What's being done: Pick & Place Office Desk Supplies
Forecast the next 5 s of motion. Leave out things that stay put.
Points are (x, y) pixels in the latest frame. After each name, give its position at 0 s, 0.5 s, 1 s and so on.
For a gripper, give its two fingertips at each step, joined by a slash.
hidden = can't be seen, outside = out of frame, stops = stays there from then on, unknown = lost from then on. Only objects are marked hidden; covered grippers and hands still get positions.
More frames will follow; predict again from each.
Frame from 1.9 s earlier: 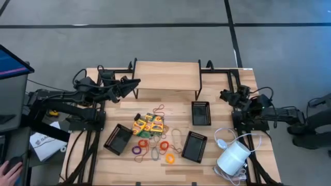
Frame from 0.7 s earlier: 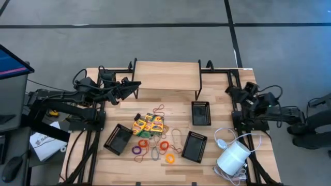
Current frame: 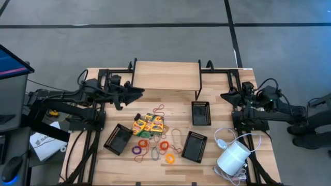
robot's left gripper: (145, 91)/(143, 95) (146, 98)/(144, 105) (139, 73)/(136, 79) (136, 49)/(132, 56) (112, 45)/(103, 52) (85, 39)/(77, 53) (94, 37)/(86, 49) (98, 36)/(89, 47) (119, 37)/(116, 45) (150, 33)/(148, 41) (165, 40)/(163, 49)
robot's right gripper: (221, 96)/(220, 95) (217, 101)/(216, 99) (221, 78)/(221, 76) (219, 52)/(219, 49) (236, 38)/(236, 36) (255, 31)/(254, 28) (258, 30)/(257, 27) (247, 33)/(246, 31) (236, 35)/(236, 33) (200, 36)/(201, 33) (183, 38)/(184, 35)

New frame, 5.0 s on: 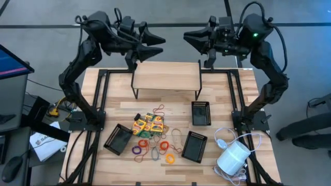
robot's left gripper: (165, 40)/(163, 49) (165, 41)/(163, 49) (165, 41)/(163, 49) (163, 44)/(163, 44) (163, 44)/(163, 44) (163, 44)/(163, 44) (163, 44)/(163, 44) (167, 56)/(167, 56) (159, 51)/(159, 51) (158, 40)/(158, 40) (143, 85)/(143, 85)
robot's right gripper: (183, 38)/(184, 35) (182, 40)/(182, 38) (182, 40)/(182, 38) (181, 42)/(181, 41) (181, 42)/(181, 42) (181, 42)/(181, 42) (181, 42)/(181, 42) (179, 65)/(179, 65) (181, 62)/(181, 62) (185, 44)/(185, 44) (191, 90)/(191, 90)

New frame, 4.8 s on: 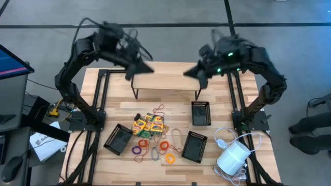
small black roll: (138, 117) (138, 117) (138, 117) hidden hidden hidden hidden (167, 76) (182, 72) (187, 70) (187, 71)
robot's left gripper: (153, 73)/(153, 73) (140, 101)/(140, 101) (134, 124)/(134, 124) (136, 117)/(140, 120) (136, 119)/(141, 121) (145, 117)/(145, 117) (149, 83)/(149, 83) (172, 73)/(172, 73) (190, 72)/(190, 72) (190, 68)/(190, 68) (190, 72)/(190, 72)
robot's right gripper: (183, 76)/(183, 76) (192, 92)/(192, 92) (189, 96)/(189, 96) (183, 100)/(184, 98) (182, 101)/(183, 99) (180, 100)/(181, 98) (174, 86)/(175, 84) (182, 79)/(182, 77) (191, 75)/(191, 74) (190, 77)/(190, 76) (183, 80)/(183, 78)

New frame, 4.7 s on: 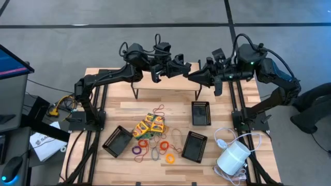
small black roll: (187, 70) (187, 73) (187, 74) (187, 74) (186, 74) (184, 73) (183, 75) (185, 76) (187, 77) (192, 83) (198, 91)
robot's left gripper: (190, 70)/(190, 70) (191, 74)/(191, 74) (191, 76)/(191, 76) (191, 76)/(191, 76) (190, 77)/(190, 77) (187, 78)/(186, 78) (183, 81)/(183, 82) (182, 85)/(182, 86) (175, 89)/(175, 90) (169, 89)/(166, 93) (162, 94)/(161, 97)
robot's right gripper: (187, 79)/(187, 77) (183, 79)/(183, 77) (183, 78)/(183, 77) (183, 77)/(183, 77) (183, 76)/(183, 76) (183, 75)/(183, 75) (184, 77)/(184, 77) (185, 78)/(185, 78) (186, 81)/(186, 81) (191, 85)/(191, 85) (199, 98)/(199, 98)

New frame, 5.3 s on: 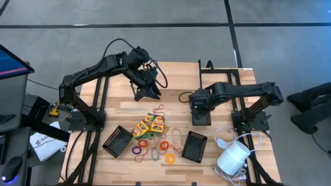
red rubber band: (159, 110) (159, 110) (159, 110) (159, 110) (158, 108) (156, 100) (154, 91) (153, 86) (155, 92) (158, 97) hidden
robot's left gripper: (160, 96)/(159, 99) (157, 103)/(156, 106) (153, 111)/(154, 113) (155, 110)/(157, 112) (157, 113)/(159, 115) (163, 109)/(163, 109) (151, 89)/(151, 89) (151, 86)/(151, 86) (156, 88)/(156, 88) (156, 90)/(156, 91) (143, 79)/(143, 81)
robot's right gripper: (204, 108)/(204, 108) (203, 117)/(205, 116) (197, 116)/(203, 112) (182, 110)/(187, 107) (181, 110)/(186, 107) (171, 107)/(174, 105) (158, 94)/(159, 92) (156, 91)/(158, 89) (157, 90)/(158, 88) (158, 90)/(158, 90) (178, 106)/(178, 106)

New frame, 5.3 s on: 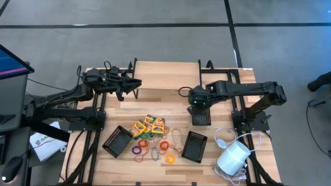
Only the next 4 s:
robot's left gripper: (142, 81)/(142, 84) (145, 84)/(145, 86) (148, 100)/(147, 102) (157, 118)/(158, 119) (154, 130)/(155, 132) (154, 126)/(156, 130) (150, 123)/(153, 127) (151, 118)/(155, 122) (149, 120)/(153, 123)
robot's right gripper: (198, 106)/(198, 106) (202, 110)/(204, 108) (192, 113)/(197, 110) (180, 116)/(184, 113) (181, 119)/(185, 116) (179, 120)/(183, 117) (176, 127)/(180, 124) (168, 128)/(172, 126) (167, 127)/(171, 125)

